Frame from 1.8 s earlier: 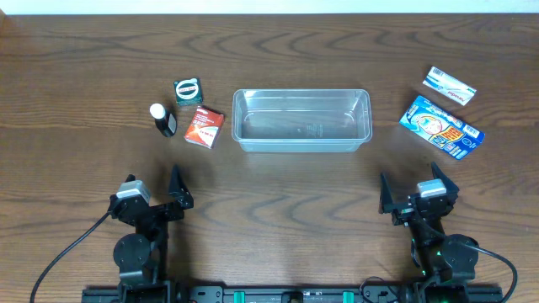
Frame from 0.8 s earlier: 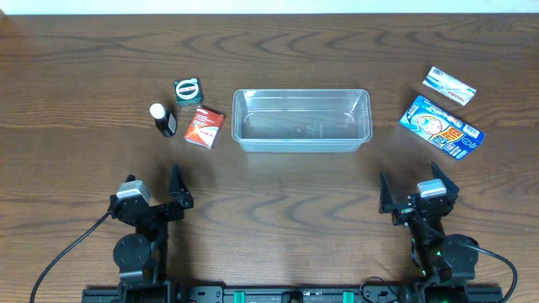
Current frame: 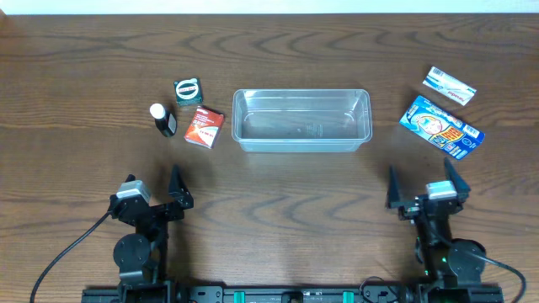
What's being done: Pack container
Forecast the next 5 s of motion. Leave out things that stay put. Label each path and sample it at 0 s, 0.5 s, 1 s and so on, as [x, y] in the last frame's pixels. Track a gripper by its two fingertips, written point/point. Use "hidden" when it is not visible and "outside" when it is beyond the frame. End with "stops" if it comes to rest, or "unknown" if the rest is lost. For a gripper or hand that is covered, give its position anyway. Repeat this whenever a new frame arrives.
large blue box: [441, 127] [441, 127] [441, 127] [441, 128] [441, 131] [445, 109] [367, 95] [338, 105] [327, 119] [322, 122] [323, 122]
robot's right gripper: [396, 164]/[448, 158] [426, 103]/[479, 100] [420, 102]/[465, 97] [431, 119]/[471, 114] [438, 127]/[449, 125] [451, 108]/[451, 108] [364, 93]/[364, 93] [334, 106]/[334, 106] [324, 113]/[324, 113] [320, 118]/[320, 118] [321, 118]/[321, 118]

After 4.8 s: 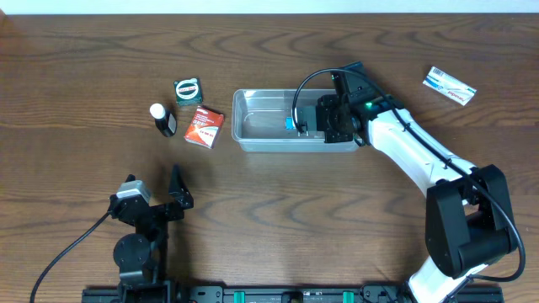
robot's right gripper: [319, 120]/[319, 120] [327, 114]/[327, 114] [328, 121]/[328, 105] [328, 102]/[333, 77] [331, 101]/[335, 86] [383, 42]/[408, 26] [431, 63]/[478, 62] [439, 58]/[484, 67] [431, 67]/[472, 61] [447, 61]/[490, 49] [433, 87]/[464, 78]

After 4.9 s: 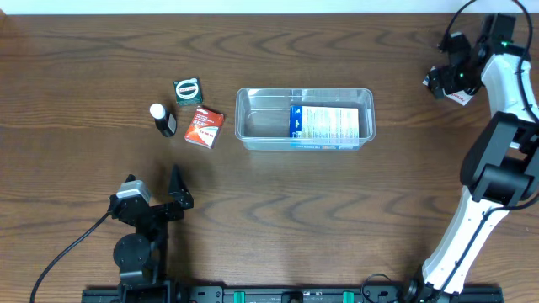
white Panadol box: [450, 86] [447, 87] [444, 89] [425, 84] [357, 66] [338, 89] [333, 99] [334, 106] stops
robot's right gripper: [432, 87]/[465, 77] [440, 87]/[455, 83] [447, 88]/[447, 88] [431, 73]/[431, 73] [353, 66]/[353, 66] [339, 91]/[339, 91] [329, 103]/[329, 103] [332, 106]/[332, 106] [332, 109]/[332, 109] [331, 126]/[335, 91] [331, 125]/[335, 89]

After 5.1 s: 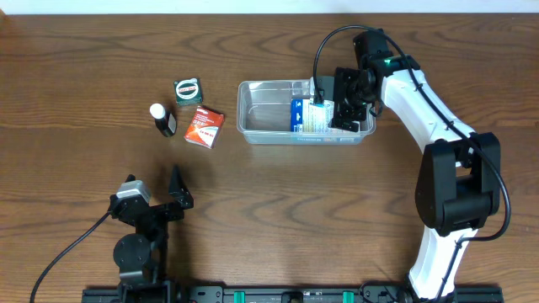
robot's right gripper: [331, 125]/[335, 88] [331, 123]/[336, 86] [334, 118]/[340, 80] [331, 127]/[339, 89] [327, 111]/[332, 93] [325, 111]/[328, 103] [331, 114]/[337, 97] [330, 117]/[337, 96] [326, 125]/[337, 92] [326, 122]/[335, 95] [325, 122]/[334, 97]

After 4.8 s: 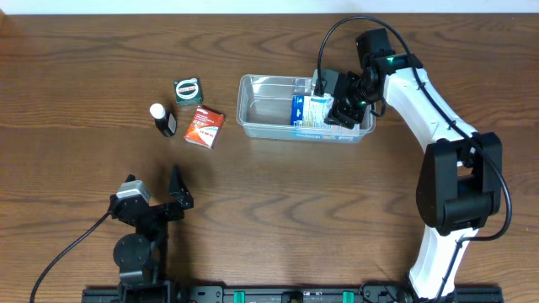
robot's left gripper: [133, 177]/[174, 167] [133, 177]/[174, 167] [133, 177]/[174, 167] [133, 177]/[174, 167] [133, 177]/[174, 167] [136, 175]/[177, 166] [157, 158]/[197, 155] [176, 129]/[211, 128] [189, 121]/[224, 133] [179, 113]/[218, 121] [187, 123]/[222, 130]
robot's right gripper: [327, 121]/[335, 97] [321, 125]/[331, 94] [320, 121]/[330, 87] [328, 74]/[355, 39] [434, 36]/[486, 38] [438, 51]/[488, 56] stops

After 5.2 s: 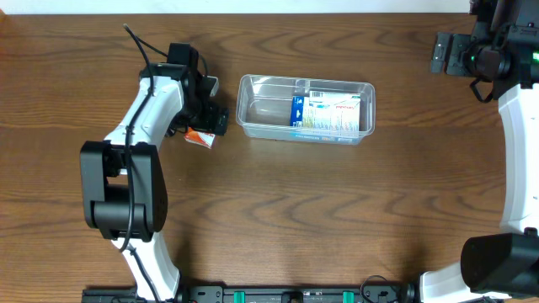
red and white box: [205, 127] [205, 127] [205, 127] [205, 127] [206, 128] [206, 127] [202, 120] [223, 84] [267, 92] [309, 98] hidden
robot's left gripper: [189, 125]/[223, 131] [191, 125]/[225, 132] [191, 126]/[225, 132] [192, 126]/[224, 131] [195, 132]/[222, 135] [198, 132]/[219, 134] [192, 124]/[215, 127] [229, 83]/[250, 99] [282, 85]/[296, 103] [300, 78]/[313, 97] [330, 97]/[338, 117]

